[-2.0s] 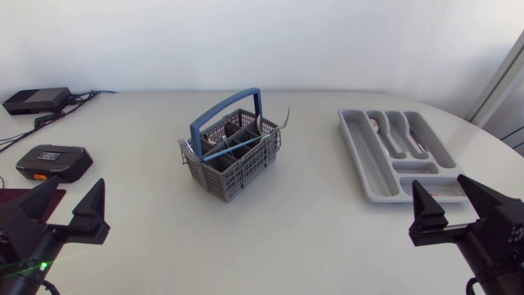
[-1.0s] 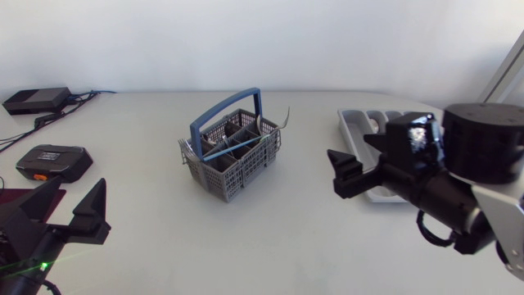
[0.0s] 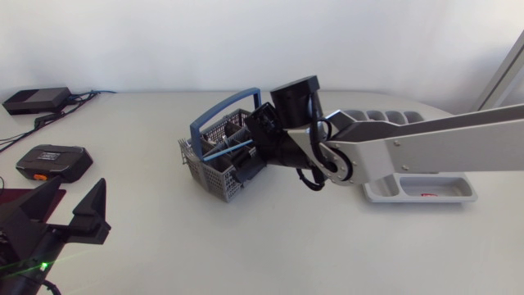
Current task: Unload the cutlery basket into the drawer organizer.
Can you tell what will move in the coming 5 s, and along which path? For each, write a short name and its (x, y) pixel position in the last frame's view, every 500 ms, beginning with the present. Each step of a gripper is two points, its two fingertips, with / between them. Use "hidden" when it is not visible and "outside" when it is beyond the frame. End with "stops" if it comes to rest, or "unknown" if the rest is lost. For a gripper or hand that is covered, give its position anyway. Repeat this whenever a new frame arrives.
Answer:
light blue chopstick: (236, 147) (236, 147) (236, 147) (236, 146) (235, 143) (239, 146) (323, 120) (359, 138) (387, 152) (380, 157) (374, 163)
robot's right gripper: (230, 157)/(253, 139) (217, 150)/(226, 142) (214, 144)/(218, 140) (215, 141)/(216, 141) (218, 130)/(219, 130) (239, 106)/(240, 106) (326, 111)/(327, 111) (387, 117)/(387, 117) (390, 146)/(390, 146) (377, 139)/(377, 139) (365, 142)/(368, 142)

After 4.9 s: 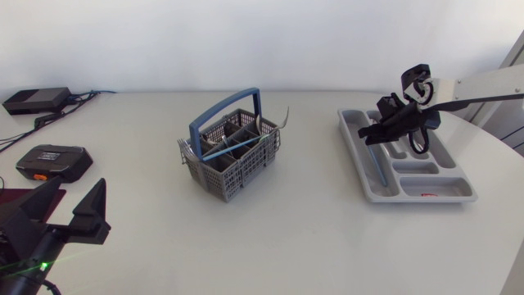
silver fork: (198, 164) (198, 164) (198, 164) (198, 164) (197, 163) (194, 162) hidden hidden hidden (196, 97) (265, 74)
robot's right gripper: (367, 145)/(368, 145) (359, 135)/(374, 132) (294, 149)/(313, 134) (220, 173)/(239, 148) (195, 175)/(213, 151) (185, 168)/(198, 150) (184, 166)/(194, 152) (176, 162)/(182, 153) (178, 153)/(179, 151) (167, 121)/(167, 120) (239, 38)/(239, 38)

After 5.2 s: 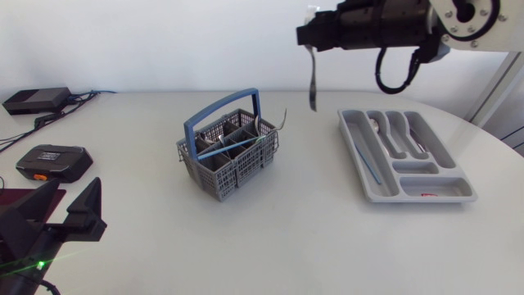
silver fork: (311, 58) (402, 74) (418, 111) (412, 123) (411, 133) (411, 139) stops
robot's left gripper: (60, 180)/(105, 180) (61, 181)/(105, 181) (61, 181)/(106, 182) (62, 182)/(106, 182) (61, 184)/(105, 184) (55, 151)/(100, 151) (89, 135)/(129, 136) (125, 140)/(159, 148) (153, 153)/(172, 157) (171, 162)/(173, 162) (178, 159)/(178, 159)
robot's right gripper: (299, 37)/(300, 37) (392, 58)/(393, 58) (408, 96)/(409, 95) (406, 110)/(406, 110) (402, 121)/(403, 121) (396, 124)/(409, 124) (382, 92)/(405, 90) (330, 110)/(347, 106) (299, 124)/(302, 124) (278, 130)/(280, 130) (277, 150)/(279, 150)

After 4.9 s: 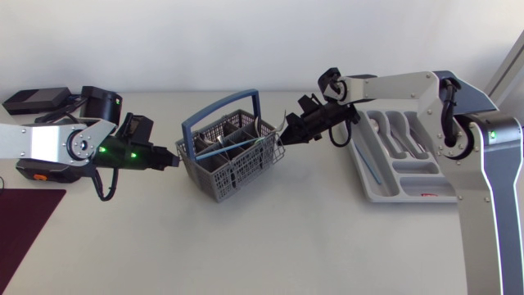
gray cutlery basket with blue handle: (227, 153) (226, 155) (227, 155) (230, 159) (235, 167) (243, 168) stops
light blue chopstick: (231, 147) (228, 149) (229, 150) (230, 155) (232, 165) (239, 167) stops
robot's left gripper: (178, 160)/(178, 160) (178, 159)/(178, 159) (178, 159)/(178, 159) (184, 161)/(184, 161) (188, 162)/(188, 162) (199, 161)/(199, 161) (197, 158)/(197, 158) (189, 152)/(190, 152) (168, 149)/(171, 150) (157, 159)/(162, 162) (157, 163)/(162, 166)
robot's right gripper: (276, 145)/(277, 145) (292, 138)/(293, 138) (271, 129)/(272, 129) (274, 151)/(275, 151) (280, 173)/(281, 174) (291, 175)/(293, 176) (292, 165)/(294, 165) (305, 165)/(308, 164) (284, 158)/(297, 147) (236, 174)/(245, 158) (229, 173)/(237, 155)

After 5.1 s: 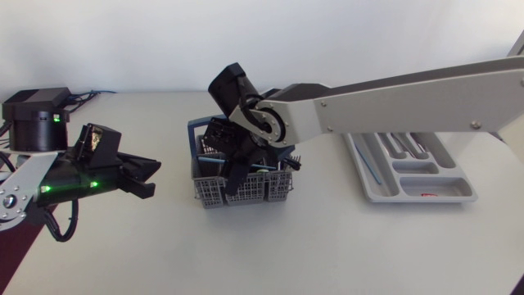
light blue chopstick: (237, 164) (237, 164) (237, 164) (227, 159) (211, 162) (209, 183) (211, 196) (213, 202) (218, 197) (212, 173) (219, 126)
robot's left gripper: (157, 164)/(162, 166) (157, 165)/(162, 167) (158, 166)/(163, 169) (151, 159)/(160, 164) (133, 163)/(148, 182) (149, 174)/(162, 199) (171, 184)/(179, 210) (184, 196)/(187, 212) (190, 207)/(190, 208) (189, 190)/(189, 191) (200, 158)/(201, 159)
robot's right gripper: (230, 172)/(237, 155) (234, 168)/(238, 158) (237, 167)/(238, 164) (227, 160)/(228, 158) (214, 161)/(214, 158) (213, 186)/(213, 183) (214, 192)/(213, 189) (210, 196)/(209, 193) (210, 199)/(208, 195) (228, 169)/(233, 127) (228, 141)/(258, 111)

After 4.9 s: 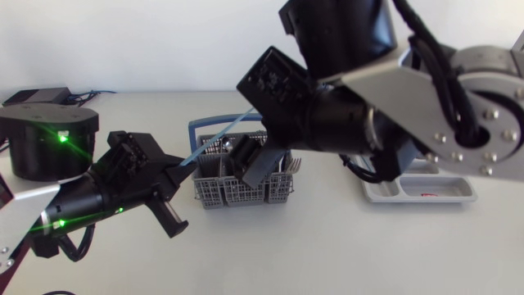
light blue chopstick: (220, 134) (215, 97) (224, 88) (220, 86) (249, 72) (286, 54) (323, 63) (359, 110) (385, 151) (372, 164) (370, 168)
robot's left gripper: (197, 166)/(198, 167) (208, 131)/(209, 132) (221, 123)/(222, 124) (219, 118)/(220, 119) (212, 112)/(226, 120) (200, 120)/(229, 139) (187, 140)/(215, 163) (225, 150)/(246, 180) (248, 149)/(266, 181) (269, 156)/(285, 190) (281, 154)/(296, 186)
robot's right gripper: (233, 146)/(261, 110) (198, 132)/(228, 121) (200, 107)/(217, 111) (198, 102)/(206, 105) (195, 100)/(196, 101) (220, 80)/(220, 80) (352, 74)/(353, 74) (393, 132)/(394, 132) (377, 161)/(377, 160) (369, 167)/(371, 167) (365, 169)/(384, 165)

